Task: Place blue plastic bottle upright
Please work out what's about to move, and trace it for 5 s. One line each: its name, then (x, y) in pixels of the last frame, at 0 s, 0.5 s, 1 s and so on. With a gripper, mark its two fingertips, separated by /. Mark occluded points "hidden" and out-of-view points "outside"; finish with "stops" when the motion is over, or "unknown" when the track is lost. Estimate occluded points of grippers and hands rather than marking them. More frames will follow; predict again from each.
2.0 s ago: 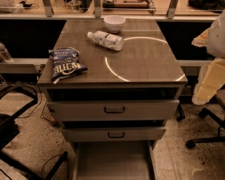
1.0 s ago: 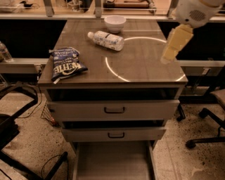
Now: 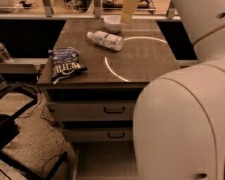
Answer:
clear plastic bottle with blue label: (107, 40) (107, 40) (107, 40) (107, 40) (107, 40) (107, 40) (107, 40) (107, 40) (107, 40) (103, 42) (102, 41)
robot gripper with yellow fingers: (123, 25)/(131, 0) (115, 30)/(121, 5) (107, 36)/(110, 11) (103, 41)/(107, 16) (99, 47)/(103, 21) (96, 52)/(100, 25) (95, 55)/(99, 29) (98, 55)/(102, 30) (101, 54)/(104, 30) (102, 49)/(106, 35) (102, 48)/(105, 37)

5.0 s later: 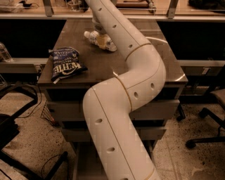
clear plastic bottle with blue label: (102, 41) (101, 40) (101, 40) (114, 28) (128, 21) (133, 16) (133, 13) (126, 15) (118, 20) (112, 23) (108, 21)
robot gripper with yellow fingers: (102, 48)/(105, 37) (102, 47)/(105, 36) (102, 47)/(105, 36) (113, 36)/(118, 25) (126, 30)/(132, 19) (131, 27)/(137, 16) (131, 23)/(136, 13) (123, 27)/(128, 16) (115, 33)/(121, 22) (110, 36)/(115, 24) (105, 34)/(110, 24)

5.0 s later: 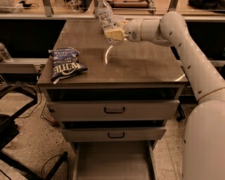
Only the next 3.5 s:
clear plastic bottle with blue label: (108, 21) (106, 23) (107, 25) (108, 27) (110, 29) stops
robot gripper with yellow fingers: (105, 34)/(110, 24) (103, 36)/(108, 25) (104, 37)/(109, 27) (105, 39)/(110, 29) (106, 41)/(113, 32) (106, 42)/(113, 32) (106, 42)/(113, 32) (104, 44)/(112, 33)

